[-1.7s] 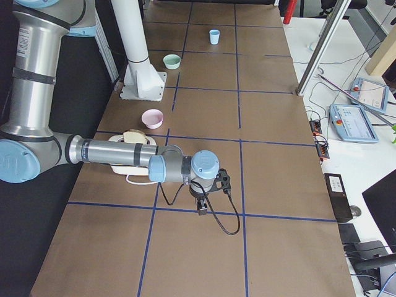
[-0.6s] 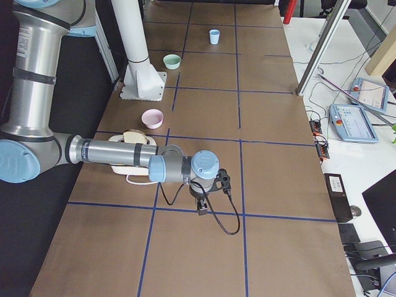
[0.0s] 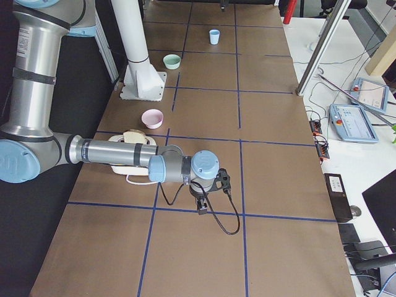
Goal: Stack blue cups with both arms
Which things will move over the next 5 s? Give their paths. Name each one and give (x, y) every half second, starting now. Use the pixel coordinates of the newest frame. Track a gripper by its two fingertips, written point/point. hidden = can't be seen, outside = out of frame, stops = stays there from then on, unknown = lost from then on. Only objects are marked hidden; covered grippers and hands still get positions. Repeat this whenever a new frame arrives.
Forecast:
light blue cup: (214, 37) (214, 37) (214, 37) (215, 38) (218, 41) (220, 50) (221, 75) (219, 83) stops
robot's left gripper: (229, 8)/(225, 13) (221, 22)/(219, 28) (217, 29)/(216, 35) (215, 34)/(215, 37) (217, 38)/(217, 39) (223, 48)/(223, 49) (221, 75)/(221, 76) (219, 83)/(219, 83) (218, 81)/(219, 85) (225, 57)/(224, 64) (238, 21)/(235, 27)

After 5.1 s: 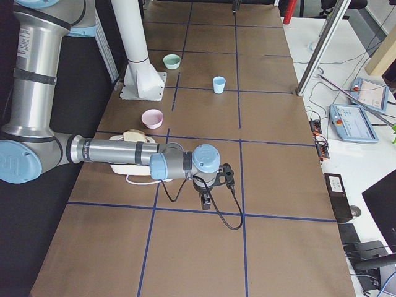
light blue cup: hidden hidden (210, 173) (210, 173) (211, 170) (219, 149) (227, 127) (231, 108) (227, 94) (223, 80) (220, 78)
robot's left gripper: (239, 11)/(235, 16) outside/(223, 1) outside/(221, 1) outside/(220, 0) outside/(220, 0) outside/(221, 0) outside stops
robot's right gripper: (201, 184)/(205, 204) (206, 167)/(207, 187) (211, 166)/(211, 185) (215, 165)/(215, 183) (211, 171)/(211, 186) (212, 173)/(212, 176) (223, 147)/(223, 148) (230, 102)/(230, 102) (225, 75)/(225, 76) (220, 76)/(219, 76) (217, 77)/(216, 80)

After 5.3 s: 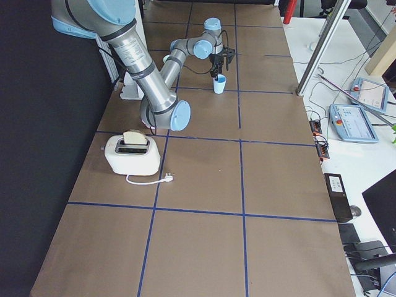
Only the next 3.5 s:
robot's left gripper: outside outside outside outside outside outside/(216, 1) stops
robot's right gripper: (220, 74)/(217, 81) (238, 86)/(235, 98) (237, 136)/(240, 152) (210, 179)/(213, 199) (208, 180)/(209, 200) stops

